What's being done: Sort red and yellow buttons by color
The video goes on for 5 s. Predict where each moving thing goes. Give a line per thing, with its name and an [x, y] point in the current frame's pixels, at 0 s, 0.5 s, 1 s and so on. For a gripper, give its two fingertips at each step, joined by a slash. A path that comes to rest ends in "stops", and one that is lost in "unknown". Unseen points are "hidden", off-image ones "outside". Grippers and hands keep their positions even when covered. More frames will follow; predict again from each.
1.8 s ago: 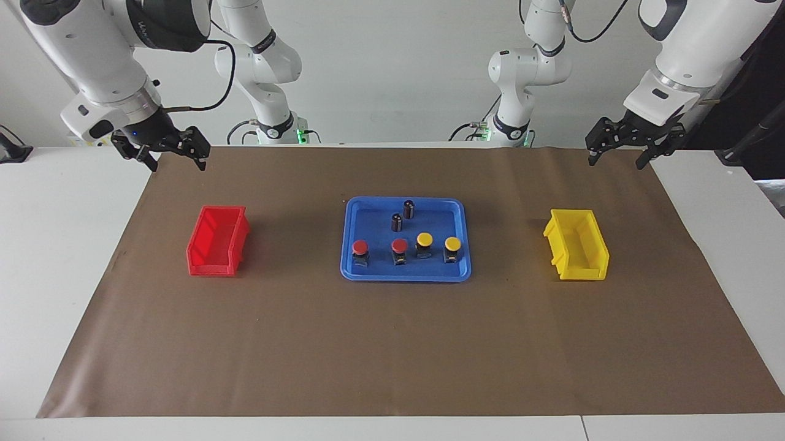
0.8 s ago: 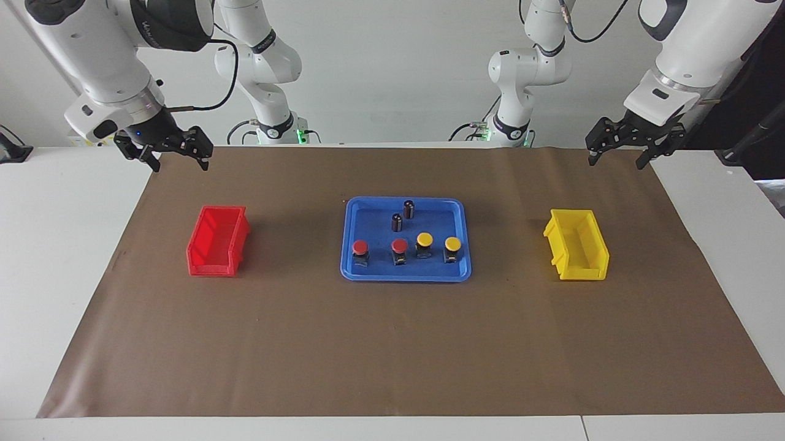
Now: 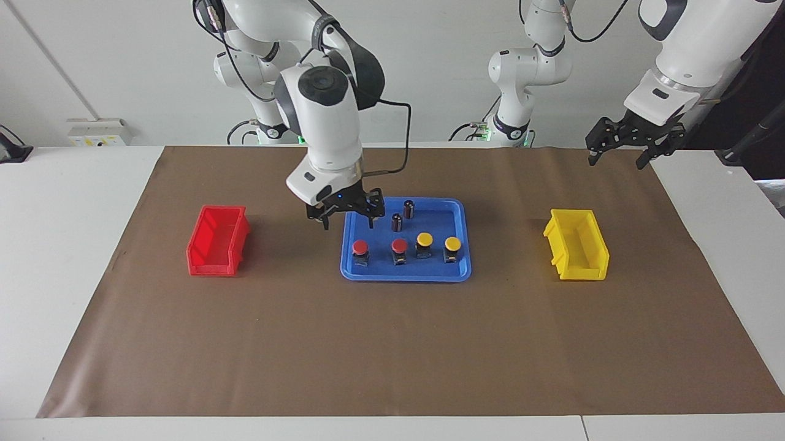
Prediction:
red push button: [359, 252] [359, 252] [359, 252] [359, 252] [266, 222] [235, 221] [218, 223] stops
yellow push button: [451, 249] [451, 249] [451, 249] [451, 249] [451, 249] [451, 249] [454, 246] [478, 234] [574, 228] [585, 231] [573, 229]
robot's left gripper: [594, 162]/[639, 165] [592, 162]/[636, 165] [593, 163]/[637, 165] [590, 176]/[635, 177] [478, 227]/[503, 227] [442, 244]/[465, 243] [446, 247]/[461, 246] [467, 230]/[483, 229] [581, 220]/[598, 220] [581, 226]/[597, 226] [569, 228]/[583, 228]
robot's right gripper: [325, 226]/[366, 225] [343, 250]/[378, 251] [350, 249]/[378, 249] [352, 250]/[367, 250] [265, 220]/[283, 219] [202, 222]/[218, 219] [206, 221]/[221, 219] [208, 224]/[226, 221] [206, 218]/[237, 213] [360, 221]/[390, 219] [383, 240]/[410, 239]

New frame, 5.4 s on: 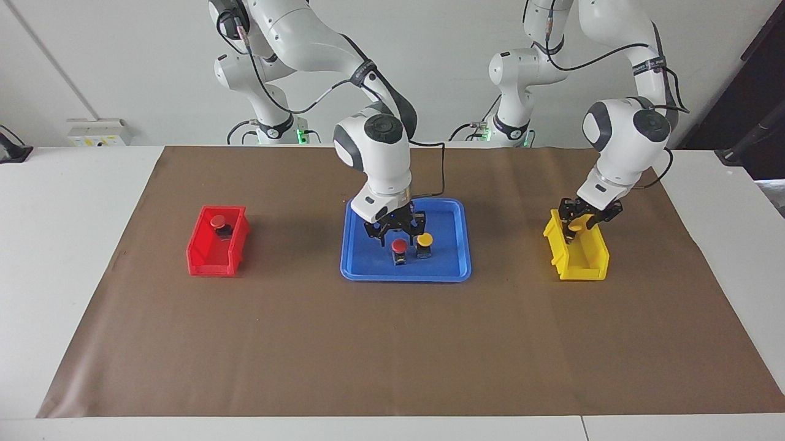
red push button: [399, 251] [399, 251] [389, 250] [311, 247] [227, 249] [208, 248] [215, 250] stops
yellow push button: [424, 245] [424, 245] [424, 245] [424, 245] [424, 245] [424, 245] [424, 245] [443, 243] [525, 245] [593, 247] [593, 246]
robot's left gripper: [567, 227]/[587, 228] [585, 217]/[622, 219] [604, 170]/[651, 173] [538, 218]/[579, 220] [428, 241]/[462, 242] [410, 237]/[442, 237] [413, 244]/[433, 244] [421, 243]/[436, 243] [534, 245]/[551, 244] [595, 243]/[612, 245] [587, 242]/[603, 244]
robot's right gripper: [384, 245]/[411, 244] [385, 249]/[410, 247] [392, 250]/[407, 249] [286, 247]/[304, 245] [191, 250]/[209, 247] [192, 245]/[208, 241] [206, 249]/[222, 245] [204, 249]/[224, 245] [184, 236]/[215, 227] [136, 184]/[184, 176] [130, 177]/[179, 172]

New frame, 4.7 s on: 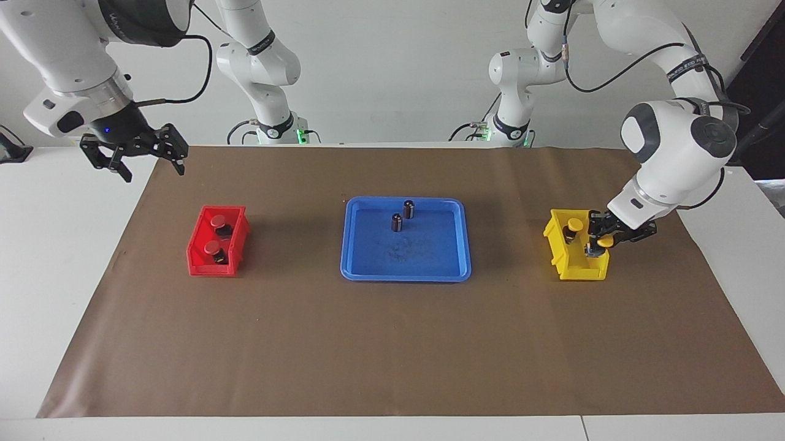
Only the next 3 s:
yellow push button: [599, 246] [588, 246] [582, 254] stops
robot's left gripper: [594, 242]/[611, 245] [583, 243]/[599, 245] [576, 250]/[592, 253] [572, 253]/[594, 257] [588, 237]/[623, 242] [612, 187]/[656, 191] [610, 175]/[654, 177]
robot's right gripper: [130, 178]/[179, 172] [128, 172]/[175, 168] [138, 173]/[184, 169] [145, 172]/[191, 167] stops

